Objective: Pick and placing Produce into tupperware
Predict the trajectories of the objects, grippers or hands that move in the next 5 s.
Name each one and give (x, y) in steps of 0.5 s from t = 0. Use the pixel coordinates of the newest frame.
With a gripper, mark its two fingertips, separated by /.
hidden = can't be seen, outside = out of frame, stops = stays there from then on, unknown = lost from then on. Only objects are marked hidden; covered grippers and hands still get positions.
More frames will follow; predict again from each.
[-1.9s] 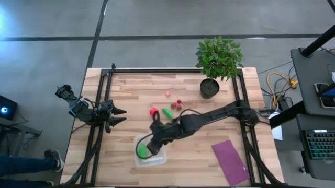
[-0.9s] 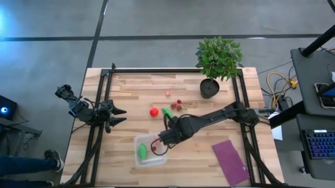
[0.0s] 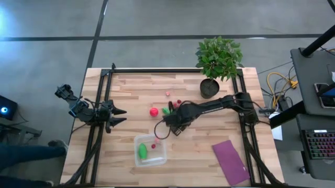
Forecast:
robot's right gripper: (182, 125)/(186, 121) (181, 126)/(185, 123) (183, 128)/(188, 123) (181, 128)/(187, 123) (180, 127)/(186, 123) (181, 127)/(185, 124) (178, 128)/(181, 126) (175, 120)/(178, 118) (158, 143)/(161, 140) (154, 150)/(157, 147) (154, 153)/(158, 146)

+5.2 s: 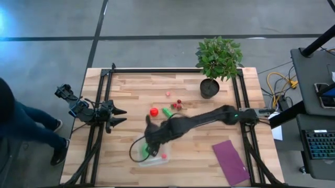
robot's right gripper: (151, 144)/(156, 137) (171, 125)/(177, 119) (177, 126)/(181, 119) (172, 130)/(175, 123) (177, 125)/(180, 119) (174, 130)/(177, 123) (173, 131)/(176, 123) (173, 133)/(175, 126) (171, 136)/(173, 126) (166, 137)/(169, 127) (165, 138)/(168, 128)

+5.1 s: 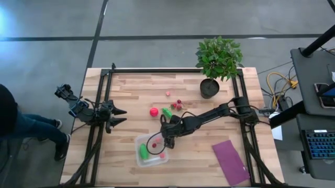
robot's right gripper: (164, 139)/(167, 128) (168, 136)/(170, 129) (168, 134)/(171, 126) (163, 123)/(166, 114) (152, 142)/(155, 133) (152, 153)/(153, 143) (166, 121)/(174, 113) (170, 115)/(177, 107) (167, 115)/(173, 107) (167, 116)/(173, 110) (164, 117)/(170, 112)

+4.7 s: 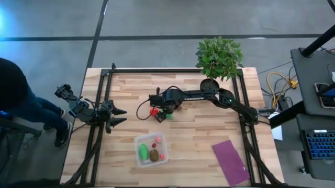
green cucumber: (167, 113) (167, 113) (166, 113) (166, 114) (166, 114) (164, 131) (157, 141) (154, 145) stops
robot's right gripper: (163, 117)/(170, 111) (164, 117)/(169, 112) (165, 116)/(168, 112) (163, 113)/(166, 110) (163, 116)/(166, 113) (162, 136)/(163, 131) (154, 144)/(156, 140) (154, 134)/(157, 127) (170, 100)/(175, 95) (182, 103)/(186, 97) (172, 101)/(176, 96)

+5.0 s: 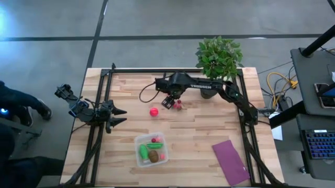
red tomato: (154, 112) (154, 112) (154, 112) (154, 112) (154, 112) (154, 112) (152, 110) (155, 120) (157, 130) (155, 136) (153, 140)
robot's right gripper: (172, 101)/(176, 96) (156, 114)/(159, 107) (155, 116)/(158, 107) (154, 115)/(156, 105) (154, 117)/(156, 108) (153, 117)/(156, 109) (151, 115)/(153, 108) (163, 121)/(164, 112) (154, 142)/(156, 133) (152, 142)/(155, 131) (169, 118)/(175, 108)

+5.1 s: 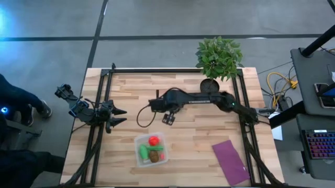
robot's right gripper: (171, 115)/(176, 105) (174, 110)/(173, 99) (177, 110)/(175, 100) (176, 112)/(174, 102) (174, 110)/(173, 104) (172, 108)/(171, 104) (163, 121)/(163, 116) (161, 140)/(161, 135) (159, 114)/(165, 107) (166, 111)/(166, 103) (166, 111)/(166, 103)

